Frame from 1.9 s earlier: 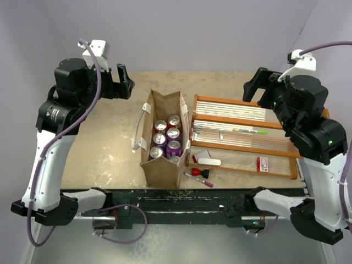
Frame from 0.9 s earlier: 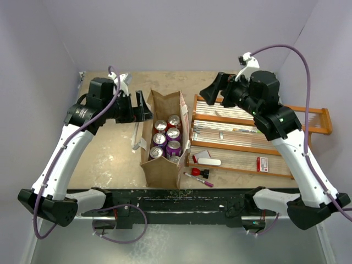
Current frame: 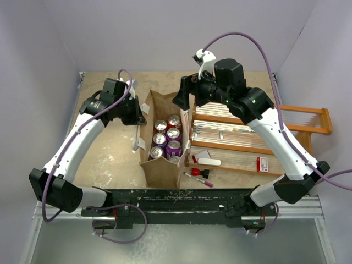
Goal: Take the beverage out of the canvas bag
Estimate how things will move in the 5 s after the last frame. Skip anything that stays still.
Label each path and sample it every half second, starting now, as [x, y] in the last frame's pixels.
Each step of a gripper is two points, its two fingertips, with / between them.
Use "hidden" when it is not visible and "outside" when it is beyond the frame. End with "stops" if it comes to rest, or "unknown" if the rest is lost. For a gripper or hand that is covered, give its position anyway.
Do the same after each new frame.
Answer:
robot's left gripper: [146, 122]/[146, 122] [135, 119]/[135, 119] [130, 117]/[130, 117] [120, 102]/[133, 102] [151, 102]/[165, 104] [166, 116]/[178, 119] [167, 115]/[180, 120] [168, 115]/[182, 121] [169, 115]/[183, 121] [168, 117]/[182, 123] [169, 118]/[183, 125]
robot's right gripper: [174, 99]/[191, 92] [182, 86]/[202, 75] [185, 82]/[207, 72] [189, 81]/[211, 71] [193, 82]/[215, 72] [197, 81]/[221, 71] [199, 81]/[223, 71] [200, 81]/[224, 70] [201, 80]/[225, 69] [202, 80]/[226, 69] [203, 79]/[228, 69]

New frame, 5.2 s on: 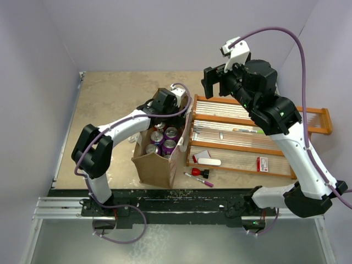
robot's right gripper: [203, 79]/[228, 69] [203, 79]/[228, 69] [202, 78]/[227, 68] [205, 79]/[229, 69] [207, 80]/[232, 72] [206, 81]/[230, 73] [205, 82]/[229, 74] [198, 85]/[221, 76] [196, 85]/[218, 76] stops

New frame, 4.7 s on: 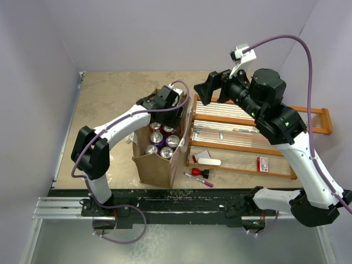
red soda can: [171, 128] [172, 130] [171, 130] [170, 130] [170, 131] [170, 131] [168, 132] [166, 133] [164, 133] [162, 134] [160, 135]
robot's left gripper: [167, 123]/[179, 127] [166, 124]/[178, 128] [166, 124]/[178, 127] [163, 123]/[176, 126] [164, 124]/[176, 126] [163, 126]/[176, 128] [161, 125]/[174, 127] [158, 126]/[171, 129] [154, 127]/[168, 129] [152, 128]/[165, 130] [151, 128]/[165, 130]
robot's right gripper: [196, 85]/[218, 76] [197, 85]/[219, 76] [198, 84]/[221, 76] [195, 85]/[217, 76] [192, 86]/[213, 75] [182, 102]/[198, 84] [175, 125]/[182, 100] [170, 133]/[172, 108] [168, 137]/[170, 112] [168, 138]/[171, 114] [163, 141]/[164, 117]

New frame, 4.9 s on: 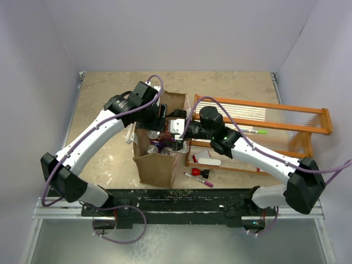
red soda can: [160, 135] [159, 134] [158, 134] [157, 134] [156, 133] [156, 133] [159, 133] [161, 131] [161, 128] [159, 121] [152, 111]
robot's left gripper: [151, 128]/[165, 130] [153, 127]/[166, 128] [150, 126]/[163, 127] [150, 125]/[163, 127] [148, 126]/[162, 127] [149, 125]/[164, 127] [149, 128]/[167, 131] [150, 131]/[167, 133] [151, 128]/[165, 130] [148, 122]/[163, 124] [142, 112]/[158, 113]
robot's right gripper: [163, 141]/[164, 117] [161, 140]/[162, 118] [159, 139]/[161, 118] [157, 139]/[159, 121] [156, 138]/[159, 122] [156, 138]/[159, 122] [157, 137]/[160, 122] [156, 135]/[160, 120] [156, 135]/[161, 119] [157, 133]/[165, 109] [166, 125]/[178, 101]

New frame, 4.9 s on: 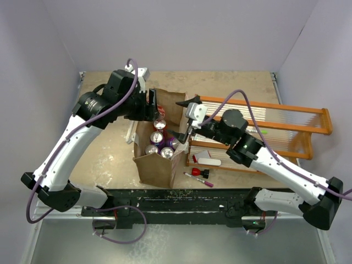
red soda can: [155, 112] [138, 109] hidden hidden hidden [105, 120] [106, 122] [104, 124] stops
robot's left gripper: [144, 114]/[159, 115] [126, 113]/[143, 114] [110, 101]/[128, 100] [113, 97]/[130, 97] [107, 105]/[124, 102] [99, 121]/[114, 115] [101, 126]/[113, 118] [99, 128]/[110, 120] [98, 130]/[111, 121] [98, 114]/[114, 102] [128, 114]/[143, 108]
robot's right gripper: [165, 128]/[175, 103] [167, 109]/[183, 87] [163, 103]/[180, 85] [161, 96]/[181, 82] [179, 105]/[199, 92] [183, 106]/[204, 92] [191, 105]/[212, 90] [191, 105]/[212, 90] [189, 105]/[211, 90] [176, 114]/[194, 94] [165, 132]/[170, 106]

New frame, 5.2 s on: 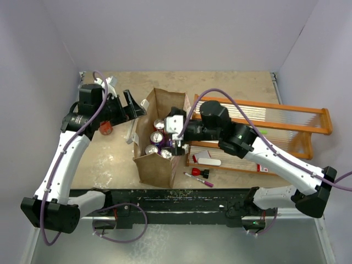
robot's left gripper: [130, 118]/[145, 113] [127, 119]/[144, 116] [136, 113]/[152, 111] [148, 119]/[165, 118] [157, 132]/[172, 131] [155, 129]/[167, 129] [152, 122]/[169, 124] [154, 121]/[171, 123] [152, 125]/[169, 127] stops
robot's right gripper: [161, 147]/[161, 121] [165, 170]/[159, 147] [162, 150]/[165, 123] [167, 158]/[165, 135] [165, 163]/[162, 141] [167, 162]/[164, 140] [168, 161]/[166, 138] [168, 159]/[167, 137] stops

